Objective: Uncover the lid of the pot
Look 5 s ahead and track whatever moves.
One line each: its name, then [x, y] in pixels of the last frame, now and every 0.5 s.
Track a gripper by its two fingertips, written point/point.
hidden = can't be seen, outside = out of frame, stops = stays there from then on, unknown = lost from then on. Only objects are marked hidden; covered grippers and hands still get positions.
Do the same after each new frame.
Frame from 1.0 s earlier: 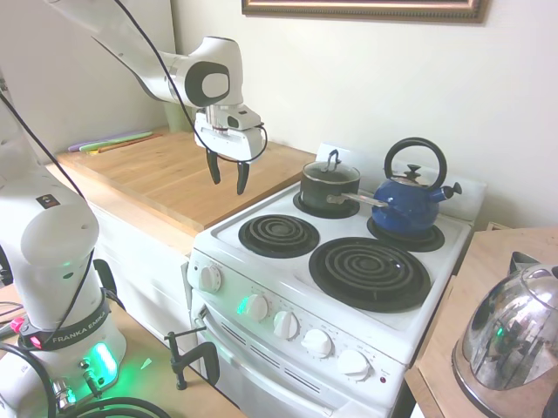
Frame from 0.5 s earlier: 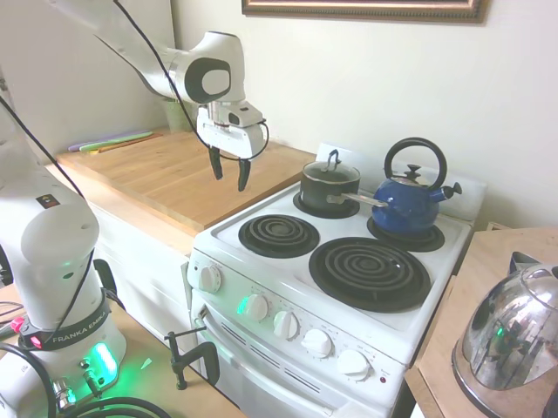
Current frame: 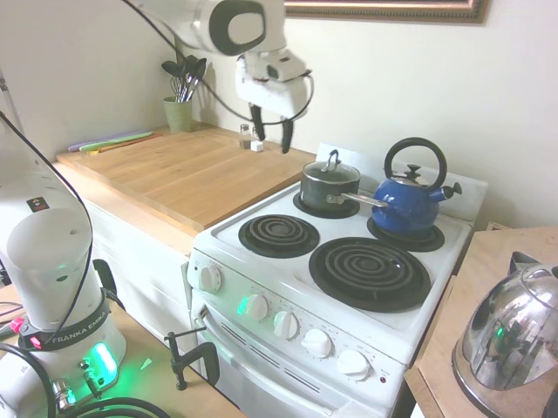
glass pot lid with loop handle: [331, 170] [331, 170] [331, 170] [331, 170] [332, 170] [322, 165] [269, 144] [243, 144] [235, 157] [229, 168] [230, 170]
robot gripper: [262, 141]/[284, 153] [300, 140]/[329, 149] [308, 148]/[334, 158] [320, 154]/[333, 159] [328, 158]/[333, 160] [319, 153]/[324, 156] [265, 131]/[270, 132] [239, 130]/[244, 131] [231, 143]/[236, 145] [225, 154]/[230, 155] [228, 152]/[235, 150]

